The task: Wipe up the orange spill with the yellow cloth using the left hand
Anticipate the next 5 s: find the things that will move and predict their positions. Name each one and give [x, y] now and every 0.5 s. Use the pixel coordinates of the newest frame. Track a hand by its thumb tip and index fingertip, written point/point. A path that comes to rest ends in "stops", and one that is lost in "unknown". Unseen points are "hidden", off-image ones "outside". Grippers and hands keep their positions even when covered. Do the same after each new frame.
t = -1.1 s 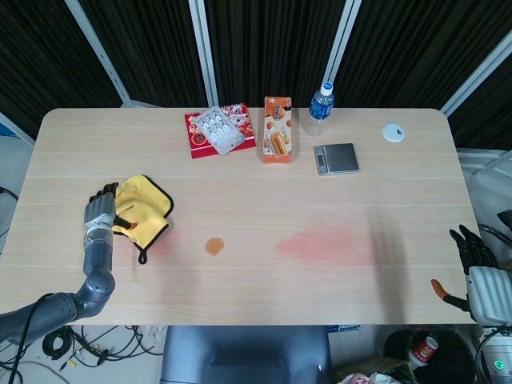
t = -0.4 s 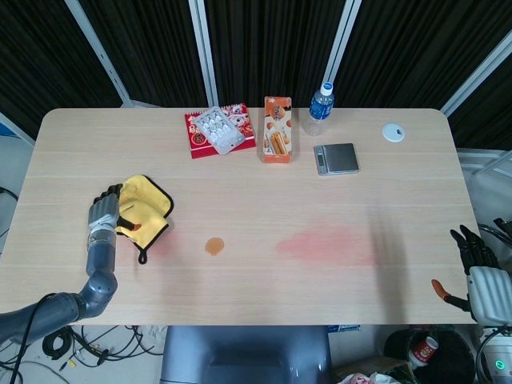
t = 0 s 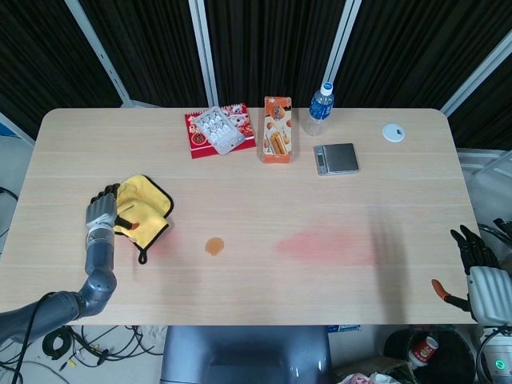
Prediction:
yellow cloth with black trim: [139, 211] [139, 212] [142, 210] [172, 205] [209, 229] [216, 244] [211, 239] [199, 228] [212, 236] [236, 252] [226, 239]
left hand: [138, 226]/[120, 183] [143, 227]/[127, 186] [137, 219]/[130, 198] [168, 215]/[167, 194] [201, 238]/[205, 217] [209, 255]/[216, 234] [200, 252]/[205, 232] [184, 237]/[187, 215] [206, 247]/[211, 227] [231, 265]/[239, 245] [219, 252]/[224, 231]

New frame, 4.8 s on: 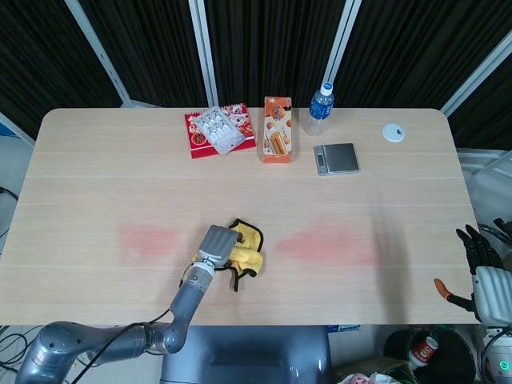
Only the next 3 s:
yellow cloth with black trim: [237, 250] [210, 224] [180, 210] [196, 231] [208, 229] [185, 181] [169, 186]
left hand: [232, 262]/[239, 242] [199, 236]/[202, 214] [173, 222]/[173, 200] [190, 246]/[195, 225] [202, 240]/[207, 220] [182, 195]/[179, 170] [166, 192]/[159, 152]

